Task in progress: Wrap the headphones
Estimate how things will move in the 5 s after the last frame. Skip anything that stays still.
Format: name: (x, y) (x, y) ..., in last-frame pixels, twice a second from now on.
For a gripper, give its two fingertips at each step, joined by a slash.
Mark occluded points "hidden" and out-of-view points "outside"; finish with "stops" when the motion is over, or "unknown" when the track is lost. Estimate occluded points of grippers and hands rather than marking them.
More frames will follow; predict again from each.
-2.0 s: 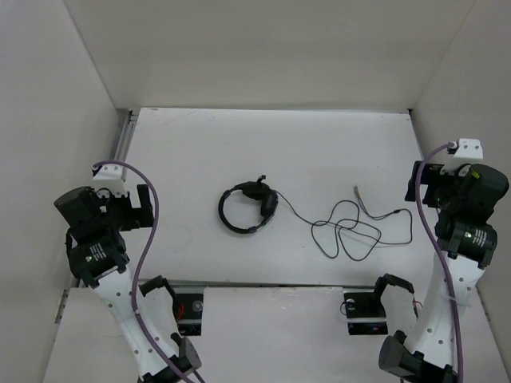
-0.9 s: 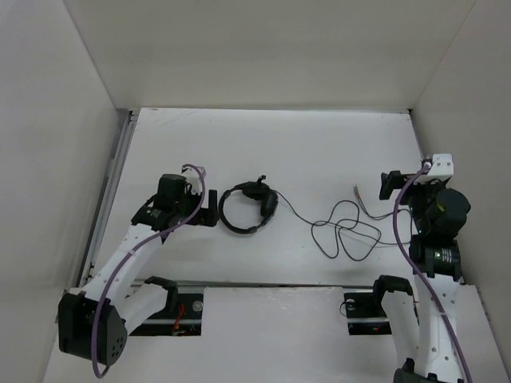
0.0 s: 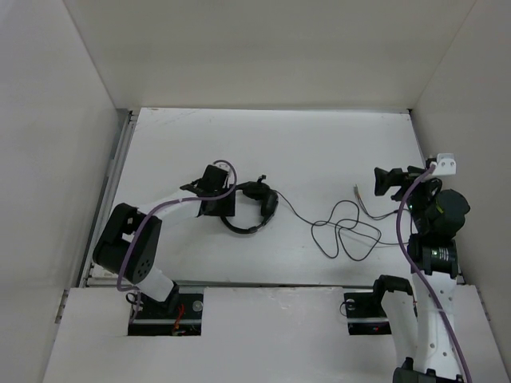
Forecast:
black wired headphones: (250, 205) (250, 208) (255, 182) (262, 111) (257, 106) (245, 83) (239, 75) (246, 96) (254, 118) (270, 145) (285, 164)
robot's left gripper: (220, 212)/(232, 213) (219, 211)/(222, 211) (224, 182)/(227, 182) (227, 106)/(230, 107) (222, 99)/(226, 100) (211, 76)/(214, 77) (194, 55)/(197, 55) (179, 63)/(182, 62) (208, 103)/(211, 103) (243, 149)/(246, 151) (255, 140)/(258, 143)
robot's right gripper: (377, 167)/(407, 165) (380, 163)/(411, 163) (377, 164)/(407, 162) (316, 170)/(339, 153) (280, 162)/(300, 139) (277, 162)/(296, 141) (272, 181)/(279, 169) (281, 174)/(281, 174) (312, 113)/(312, 113) (319, 55)/(319, 55) (334, 87)/(334, 87)

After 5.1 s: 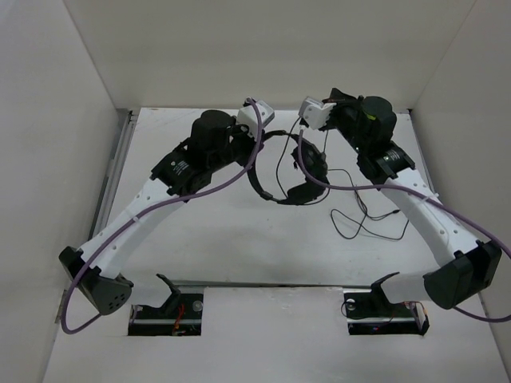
black wired headphones: (289, 168) (297, 166) (305, 156) (307, 123) (291, 93) (276, 64) (245, 49) (211, 41) (222, 45) (210, 51) (224, 88)
robot's left gripper: (260, 142)/(263, 144) (270, 132)/(273, 135) (280, 129)/(282, 131) (277, 94)/(280, 96) (253, 59)/(256, 60) (243, 54)/(246, 55) (192, 37)/(195, 37) (171, 45)/(174, 45) (181, 48)/(185, 48) (165, 56)/(168, 55) (185, 88)/(189, 88)
robot's right gripper: (334, 88)/(334, 88) (332, 98)/(332, 98) (321, 112)/(321, 112) (303, 126)/(307, 123) (277, 164)/(280, 162) (254, 182)/(256, 179) (249, 208)/(249, 207) (262, 209)/(262, 209) (276, 195)/(276, 195) (284, 191)/(284, 191) (287, 160)/(287, 160)

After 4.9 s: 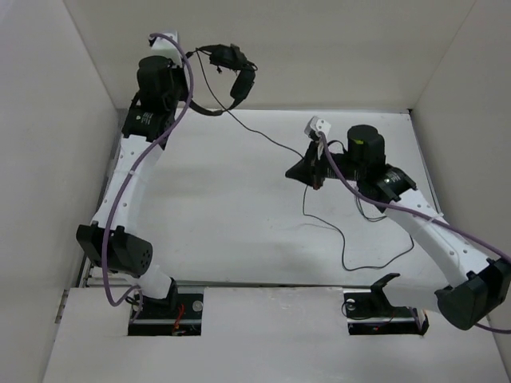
black wired headphones: (220, 78) (241, 127) (231, 86) (241, 115) (261, 144) (288, 158) (303, 153) (303, 111) (299, 68) (249, 42) (243, 78)
robot's left gripper: (179, 77)/(183, 77) (204, 122)/(208, 122) (188, 80)/(192, 81) (201, 108)/(205, 108) (229, 131)/(232, 133) (260, 139)/(262, 141) (274, 124)/(277, 127) (285, 90)/(288, 93) (257, 44)/(261, 46) (192, 19)/(196, 19) (189, 51)/(193, 52)
robot's right gripper: (285, 174)/(285, 174) (293, 128)/(293, 128) (274, 156)/(274, 156) (271, 124)/(271, 124) (290, 97)/(290, 97) (309, 86)/(309, 86) (317, 94)/(317, 94) (290, 136)/(292, 134) (266, 175)/(268, 173) (263, 196)/(264, 195) (269, 177)/(269, 177)

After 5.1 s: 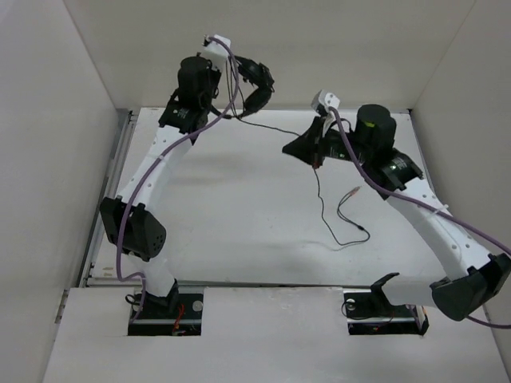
black wired headphones: (241, 86) (286, 152) (306, 161) (310, 152) (324, 119) (296, 64) (279, 68) (279, 109) (279, 144) (286, 157) (298, 151)
robot's left gripper: (202, 72)/(206, 73) (260, 128)/(262, 130) (279, 127)/(282, 130) (284, 122)/(287, 125) (296, 74)/(300, 78) (255, 31)/(260, 33) (196, 15)/(201, 16) (214, 71)/(217, 73) (254, 116)/(257, 118) (261, 132)/(263, 135) (279, 138)/(281, 141)
robot's right gripper: (282, 149)/(282, 149) (328, 101)/(328, 101) (337, 95)/(337, 95) (328, 98)/(329, 97) (296, 136)/(299, 135) (265, 181)/(267, 180) (261, 201)/(261, 201) (267, 150)/(267, 150) (310, 107)/(310, 107) (328, 84)/(328, 84) (333, 88)/(333, 88)

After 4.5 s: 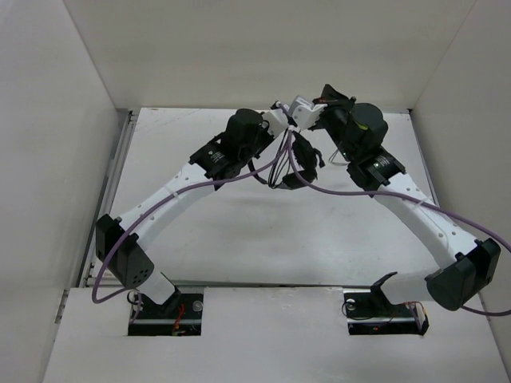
black wired headphones: (285, 157) (298, 152) (311, 146) (323, 138) (329, 106) (322, 69) (322, 70) (330, 76) (342, 85) (336, 80) (321, 72)
robot's left gripper: (260, 131)/(262, 134) (279, 140)/(281, 143) (282, 128)/(285, 131) (298, 96)/(301, 100) (298, 67)/(301, 71) (276, 28)/(281, 31) (275, 28)/(280, 31) (287, 35)/(291, 38) (301, 42)/(305, 45) (298, 38)/(303, 42) (286, 35)/(290, 39)
robot's right gripper: (328, 84)/(328, 84) (331, 87)/(331, 87) (327, 101)/(327, 101) (305, 124)/(308, 122) (284, 145)/(286, 143) (281, 163)/(284, 161) (299, 150)/(301, 148) (298, 145)/(302, 142) (282, 146)/(285, 143) (290, 140)/(294, 138) (311, 130)/(317, 128)

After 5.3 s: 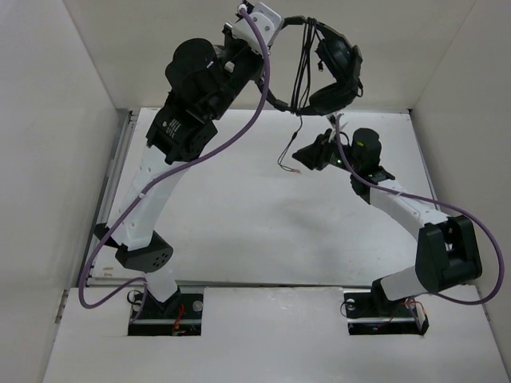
black wired headphones: (311, 66) (307, 66) (308, 65) (315, 64) (301, 55) (277, 47) (275, 91) (288, 127) (294, 134) (299, 141) (291, 127)
robot's left gripper: (268, 30)/(273, 33) (252, 26)/(256, 29) (265, 29)/(269, 32) (275, 26)/(280, 29) (249, 19)/(253, 21) (231, 23)/(235, 25) (240, 71)/(243, 73) (258, 102)/(261, 104) (267, 106)/(270, 109) (271, 113)/(274, 116) (260, 106)/(263, 108)
robot's right gripper: (292, 154)/(297, 151) (283, 158)/(287, 155) (267, 153)/(271, 148) (265, 156)/(266, 155) (262, 168)/(262, 168) (262, 171)/(262, 171) (293, 108)/(293, 108) (328, 77)/(328, 77) (326, 70)/(326, 70) (312, 87)/(315, 83) (322, 99)/(327, 93)

